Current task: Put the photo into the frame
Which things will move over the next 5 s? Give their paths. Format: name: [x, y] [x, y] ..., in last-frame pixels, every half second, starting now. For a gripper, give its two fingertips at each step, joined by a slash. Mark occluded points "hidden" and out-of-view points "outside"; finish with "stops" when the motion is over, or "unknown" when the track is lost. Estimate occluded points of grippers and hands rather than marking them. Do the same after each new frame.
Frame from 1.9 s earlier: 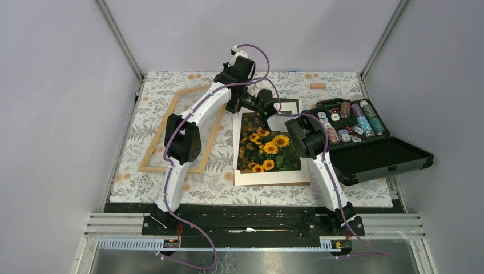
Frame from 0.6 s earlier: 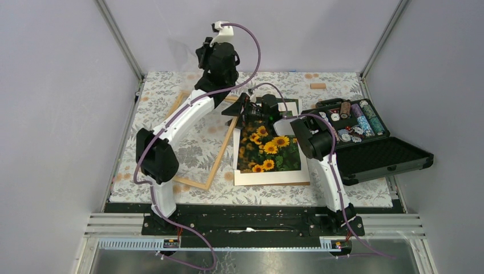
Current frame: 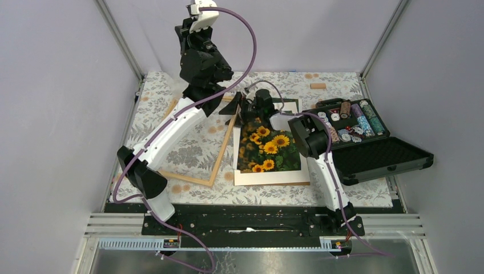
clear glazing sheet: [185, 67] [197, 84] [199, 97] [190, 107] [181, 122] [187, 130] stops
robot's left gripper: [176, 27]/[176, 27] [184, 42]/[184, 42] [185, 50]/[185, 50] [173, 54]/[173, 54] [171, 60]/[171, 60] [232, 84]/[232, 84] [245, 93]/[245, 93] [246, 91]/[246, 91] [245, 92]/[245, 92] [225, 89]/[247, 96] [177, 90]/[206, 90]
robot's right gripper: [220, 113]/[226, 122] [222, 104]/[235, 112] [237, 99]/[253, 104] [230, 112]/[240, 118] [218, 112]/[230, 119] [251, 132]/[260, 140] [254, 143]/[261, 149] [232, 154]/[241, 157] [228, 140]/[233, 142] [232, 141]/[232, 141] [211, 132]/[211, 132]

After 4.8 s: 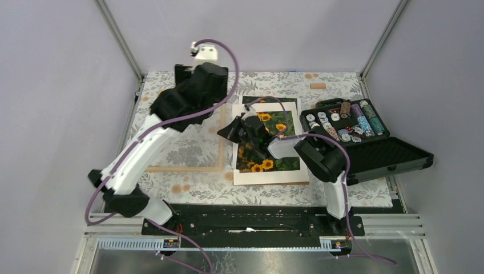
robot's left gripper: [187, 86]/[215, 87] [177, 96]/[206, 96] [180, 97]/[208, 98] [181, 99]/[208, 100] [178, 101]/[206, 101] [179, 103]/[207, 102] [180, 103]/[208, 103] [180, 103]/[207, 102] [159, 103]/[184, 97] [154, 113]/[170, 99] [146, 103]/[161, 88]
robot's right gripper: [218, 132]/[218, 132] [209, 131]/[209, 131] [211, 134]/[211, 134] [214, 139]/[214, 139] [212, 135]/[212, 135] [203, 122]/[203, 122] [199, 115]/[199, 115] [200, 120]/[203, 121] [199, 118]/[205, 122] [211, 123]/[211, 123] [211, 122]/[211, 122]

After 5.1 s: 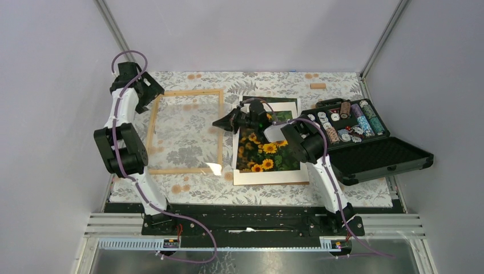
robot's left gripper: [148, 108]/[162, 94] [145, 111]/[159, 98] [147, 114]/[161, 101] [152, 114]/[164, 101] [155, 114]/[164, 99] [155, 117]/[164, 102] stops
robot's right gripper: [213, 124]/[213, 124] [214, 120]/[217, 125] [215, 114]/[220, 118] [217, 116]/[217, 116] [214, 112]/[214, 112] [214, 113]/[214, 113] [212, 111]/[212, 111] stops

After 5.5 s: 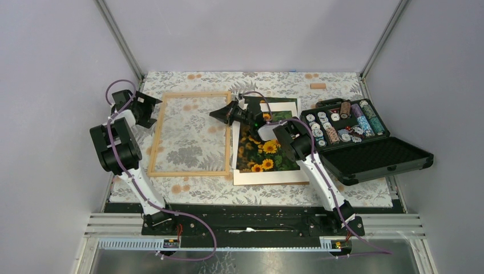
robot's left gripper: [155, 119]/[160, 101] [153, 117]/[158, 100] [148, 115]/[155, 97] [137, 109]/[145, 92] [121, 101]/[132, 83] [117, 100]/[129, 81] [123, 102]/[134, 84] [125, 102]/[136, 85] stops
robot's right gripper: [210, 114]/[210, 114] [209, 113]/[209, 113] [206, 114]/[206, 114] [200, 108]/[200, 108] [194, 107]/[194, 107] [201, 118]/[201, 118] [204, 121]/[204, 121] [206, 121]/[206, 121] [208, 122]/[208, 122] stops

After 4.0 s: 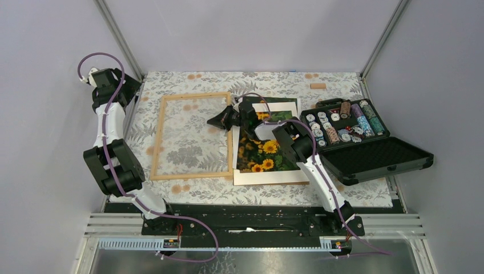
robot's left gripper: [125, 102]/[136, 85] [127, 103]/[138, 85] [128, 102]/[139, 85] [129, 103]/[140, 86] [130, 104]/[141, 86] [131, 104]/[142, 86] [131, 104]/[142, 86] [131, 103]/[143, 86] [146, 116]/[156, 100] [154, 120]/[164, 104] [153, 115]/[164, 100]

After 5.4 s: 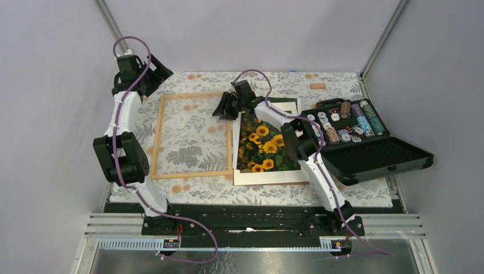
robot's left gripper: [157, 86]/[170, 72] [160, 87]/[173, 73] [159, 87]/[172, 73] [186, 98]/[194, 84] [192, 94]/[198, 80] [194, 93]/[201, 79] [192, 100]/[200, 86] [187, 100]/[198, 86] [183, 116]/[198, 105] [174, 157]/[190, 142] [172, 175]/[187, 158]
robot's right gripper: [214, 115]/[220, 118] [219, 116]/[228, 118] [227, 113]/[237, 115] [233, 119]/[237, 120] [228, 117]/[233, 118] [228, 117]/[233, 118] [228, 117]/[233, 118] [226, 116]/[233, 118] [225, 118]/[233, 120] [224, 132]/[226, 133] [217, 133]/[229, 137]

